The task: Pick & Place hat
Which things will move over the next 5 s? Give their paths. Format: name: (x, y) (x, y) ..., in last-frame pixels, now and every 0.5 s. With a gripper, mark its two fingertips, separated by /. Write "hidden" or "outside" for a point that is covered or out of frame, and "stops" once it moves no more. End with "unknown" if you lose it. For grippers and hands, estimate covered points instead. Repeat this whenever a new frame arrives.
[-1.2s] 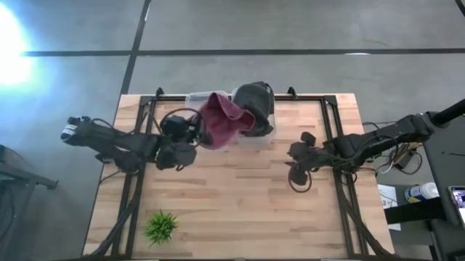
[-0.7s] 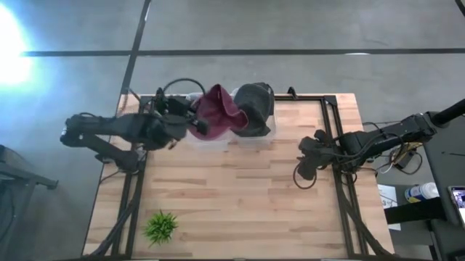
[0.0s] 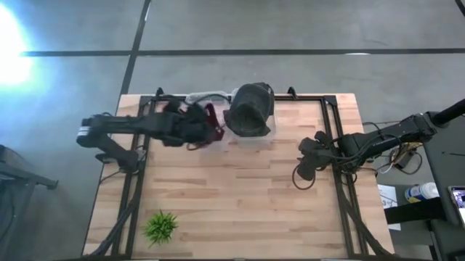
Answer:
maroon cap: (206, 125) (212, 137) (209, 138) stops
clear plastic bin: (208, 121) (211, 134) stops
robot's left gripper: (199, 111)/(199, 111) (216, 124)/(216, 125) (206, 116)/(210, 120) (196, 111)/(202, 117) (201, 135)/(202, 142) (176, 138)/(175, 145) (171, 134)/(171, 140) (172, 135)/(171, 139) (176, 139)/(177, 147) (181, 145)/(181, 153) (183, 149)/(183, 155)
robot's right gripper: (298, 159)/(302, 151) (298, 160)/(302, 152) (298, 160)/(302, 153) (295, 155)/(298, 147) (288, 155)/(288, 147) (301, 154)/(299, 146) (307, 145)/(306, 138) (294, 158)/(294, 151) stops

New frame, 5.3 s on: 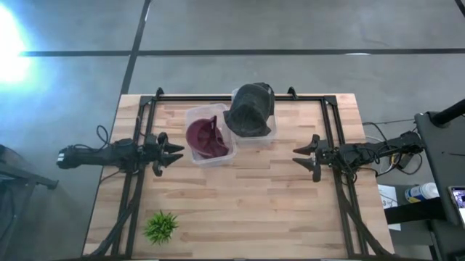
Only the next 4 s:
robot's right gripper: (292, 159)/(293, 152) (293, 157)/(293, 150) (298, 171)/(295, 162) stops

